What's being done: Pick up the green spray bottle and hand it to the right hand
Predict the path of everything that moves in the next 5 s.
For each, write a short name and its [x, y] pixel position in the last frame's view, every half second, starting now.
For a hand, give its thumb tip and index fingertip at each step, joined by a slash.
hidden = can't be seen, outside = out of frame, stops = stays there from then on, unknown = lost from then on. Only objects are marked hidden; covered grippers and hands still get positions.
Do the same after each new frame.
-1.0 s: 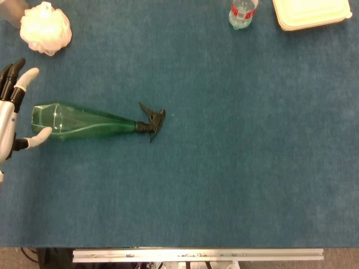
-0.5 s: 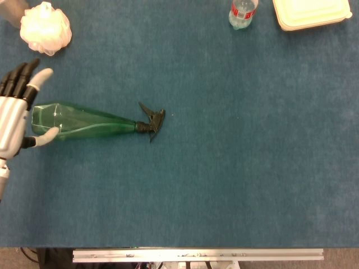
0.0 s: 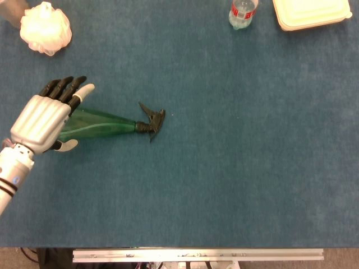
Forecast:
green spray bottle: [93, 122] [93, 122] [93, 122] [99, 119] [122, 117] [151, 117] [170, 114] [180, 110] [186, 109] [192, 109] [198, 110]
left robot hand: [77, 142]/[93, 86] [79, 145]/[95, 92] [76, 141]/[90, 90] [82, 139]/[92, 100] [108, 141]/[114, 100] [139, 150]/[143, 103] [159, 152]/[161, 102] [170, 148]/[170, 100] [177, 147]/[176, 99] [185, 148]/[183, 100] [190, 150]/[187, 101]
right robot hand: outside outside outside outside outside [301, 132]/[321, 57] [275, 128]/[292, 53] [242, 121]/[258, 47] [217, 117]/[233, 42] [201, 110]/[220, 36] [195, 96]/[212, 29]

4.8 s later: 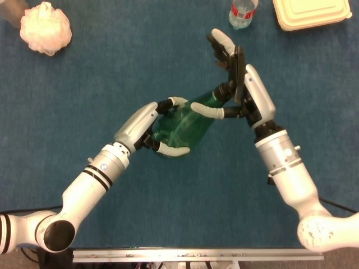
green spray bottle: [197, 110] [198, 110] [197, 110] [195, 109] [195, 108] [196, 107] [196, 106] [196, 105] [197, 101] [210, 99] [230, 96]
left robot hand: [189, 150]/[187, 101] [191, 150]/[187, 101] [192, 151]/[187, 101] [192, 150]/[186, 101] [192, 149]/[186, 99] [191, 150]/[189, 97] [191, 149]/[190, 92] [190, 147]/[190, 87] [189, 143]/[187, 84] [190, 137]/[187, 84] [182, 138]/[180, 84]
right robot hand: [192, 105]/[213, 31] [199, 82]/[209, 27] [189, 88]/[193, 42] [188, 86]/[186, 61] [189, 82]/[186, 63] [191, 79]/[188, 60] [193, 77]/[189, 59] [194, 75]/[189, 58] [197, 72]/[192, 54] [210, 65]/[196, 56] [228, 61]/[208, 58]

